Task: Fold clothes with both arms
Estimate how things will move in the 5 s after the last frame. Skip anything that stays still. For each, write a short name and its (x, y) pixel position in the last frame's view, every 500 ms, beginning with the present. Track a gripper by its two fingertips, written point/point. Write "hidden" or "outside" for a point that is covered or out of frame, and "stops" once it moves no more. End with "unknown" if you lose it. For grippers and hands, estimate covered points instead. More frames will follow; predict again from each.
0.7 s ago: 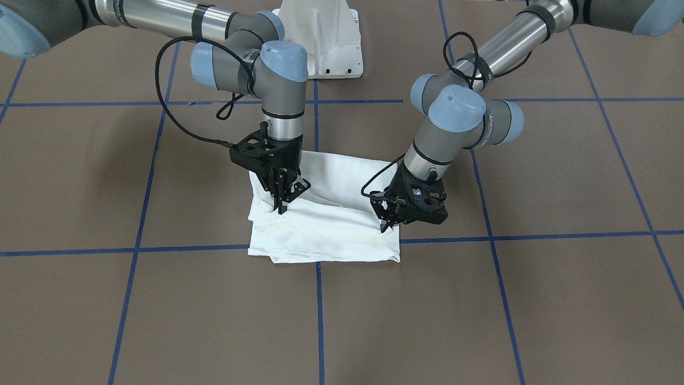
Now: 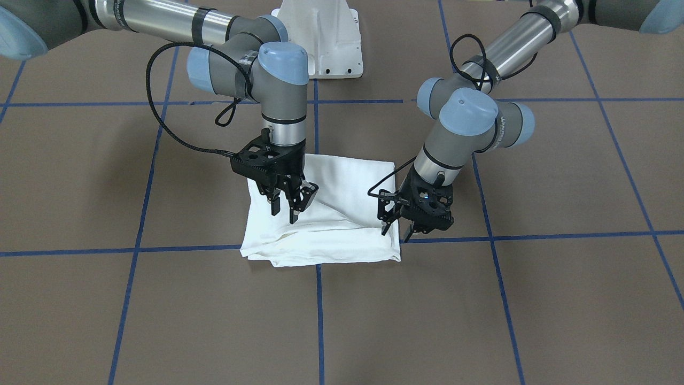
robot's left gripper: (401, 238)/(384, 233) (439, 248)/(401, 230) (443, 247)/(405, 230) (442, 245)/(404, 227) (431, 238)/(393, 221) (401, 225)/(366, 212) (399, 255)/(361, 248) (452, 309)/(408, 307) (452, 300)/(407, 295) (517, 248)/(469, 232) outside/(635, 178)
robot's right gripper: (291, 222)/(277, 216) (321, 206)/(288, 194) (322, 221)/(287, 209) (290, 282)/(253, 268) (264, 319)/(222, 302) (266, 307)/(222, 293) (264, 306)/(220, 292) (259, 305)/(216, 291) (256, 295)/(212, 284) (156, 266)/(105, 266) outside

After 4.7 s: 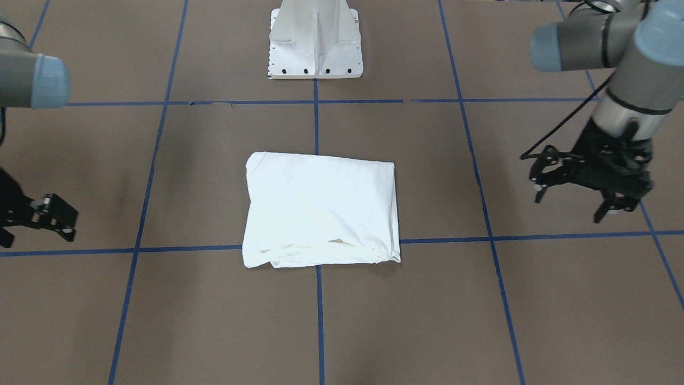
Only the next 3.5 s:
robot's left gripper: (591, 220)/(537, 202) outside outside outside outside stops
robot's right gripper: (75, 238)/(19, 244) outside outside outside outside outside stops

